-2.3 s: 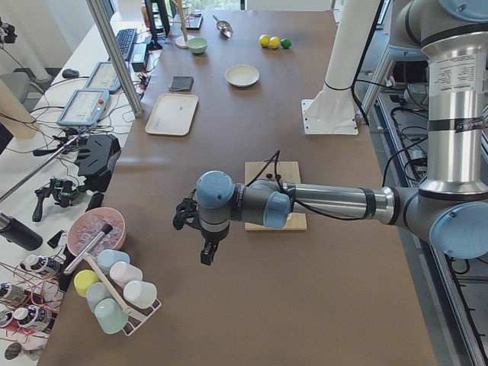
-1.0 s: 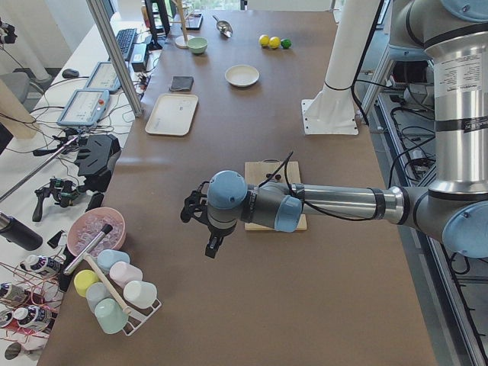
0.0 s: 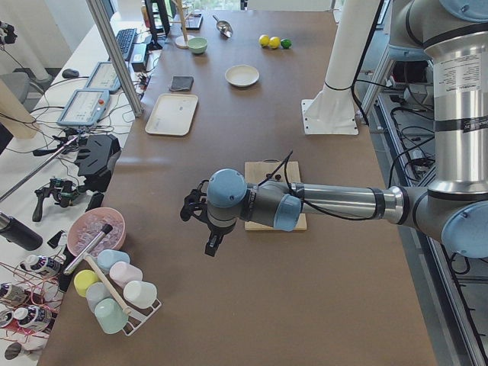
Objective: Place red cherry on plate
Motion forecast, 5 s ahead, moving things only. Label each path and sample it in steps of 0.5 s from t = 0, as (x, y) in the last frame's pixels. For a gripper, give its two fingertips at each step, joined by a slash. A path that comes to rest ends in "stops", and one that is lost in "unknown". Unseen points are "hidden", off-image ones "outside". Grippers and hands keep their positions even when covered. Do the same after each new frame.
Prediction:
cream round plate: (242, 75) (242, 75) (242, 75) (242, 75) (242, 75) (242, 75) (242, 75) (242, 75) (238, 78) (239, 85) (244, 96)
left gripper: (209, 256)/(211, 253) (208, 257)/(211, 254) (210, 258)/(212, 255) (211, 260)/(213, 257) (211, 261)/(213, 258) (211, 261)/(213, 258) (211, 261)/(213, 258) (211, 262)/(213, 258) (211, 245)/(213, 242) (220, 227)/(223, 224) (237, 208)/(239, 205)
right gripper: outside (246, 11)/(244, 10) (245, 16)/(245, 14) (240, 29)/(240, 27) (236, 49)/(236, 46) (237, 62)/(237, 60) (238, 64)/(238, 62) (239, 67)/(239, 65) (237, 69)/(237, 67) (239, 76)/(239, 74) (244, 87)/(244, 85)

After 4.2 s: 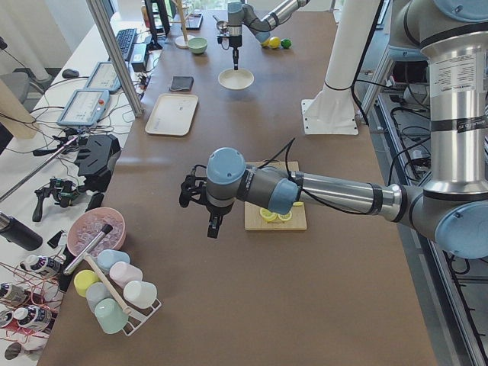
cream round plate: (236, 79) (241, 90) (246, 100) (251, 111) stops
pair of dark red cherries: hidden hidden hidden (274, 176) (274, 176) (274, 176) (275, 175) (270, 160) (266, 145) (260, 122) (257, 111)
left gripper: (211, 238)/(213, 235) (228, 219)/(230, 216) (244, 199)/(246, 197) (260, 180)/(262, 178) (263, 182)/(264, 179) (268, 181)/(269, 178) (274, 179)/(274, 176) (270, 165)/(270, 161) (266, 149)/(266, 146) (261, 125)/(262, 123) (256, 114)/(257, 112)
right gripper: (236, 70)/(236, 68) (241, 81)/(241, 79) (246, 92)/(246, 89) (252, 102)/(252, 100) (252, 104)/(252, 102) (252, 104)/(252, 102) (252, 104)/(252, 102) (251, 99)/(252, 97) (250, 92)/(250, 90) (246, 70)/(246, 68) (244, 56)/(244, 54)

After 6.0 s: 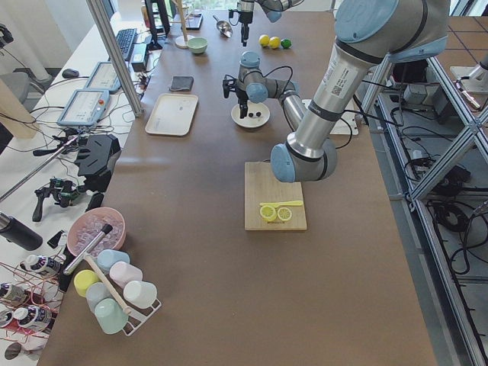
left gripper: (242, 119)/(244, 116) (218, 158)/(216, 154) (194, 197)/(189, 193) (187, 224)/(181, 219) (195, 241)/(189, 237) (202, 255)/(196, 252) (199, 255)/(194, 252) stops
right gripper: (245, 47)/(245, 45) (244, 35)/(244, 32) (242, 22)/(242, 19) outside outside outside outside outside outside outside outside

